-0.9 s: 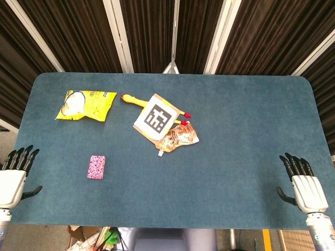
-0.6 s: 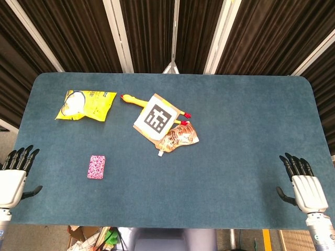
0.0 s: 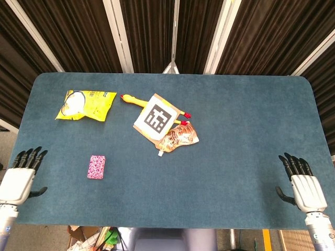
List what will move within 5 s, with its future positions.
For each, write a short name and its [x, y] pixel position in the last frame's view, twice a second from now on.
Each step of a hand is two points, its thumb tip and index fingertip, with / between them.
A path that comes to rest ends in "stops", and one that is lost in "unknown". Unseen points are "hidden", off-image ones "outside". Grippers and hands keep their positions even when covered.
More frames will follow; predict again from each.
pink patterned card stack: [96, 167] [96, 167] [96, 167] [96, 167] [98, 166] [106, 166] [119, 167] [123, 168] [123, 168] [125, 168] [131, 169]
pink patterned card stack: [96, 167] [96, 167] [96, 167] [96, 167] [98, 167] [106, 166] [119, 167] [123, 169] stops
left hand: [47, 188]/[47, 151] [70, 184]/[76, 149] [90, 181]/[96, 152] [93, 181]/[99, 152] [96, 180]/[101, 152] [103, 179]/[110, 152] [115, 180]/[123, 153] [120, 181]/[127, 154] [119, 181]/[126, 154] [121, 181]/[128, 153] [126, 182]/[134, 155]

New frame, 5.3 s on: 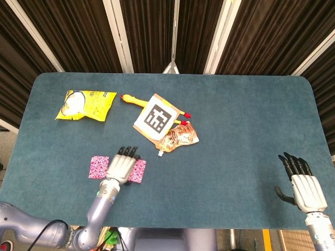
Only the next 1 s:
pink patterned card stack: [136, 170] [153, 176] [157, 172]
left hand: [130, 183]/[139, 156] [147, 187]/[158, 162] [143, 185]/[156, 154]

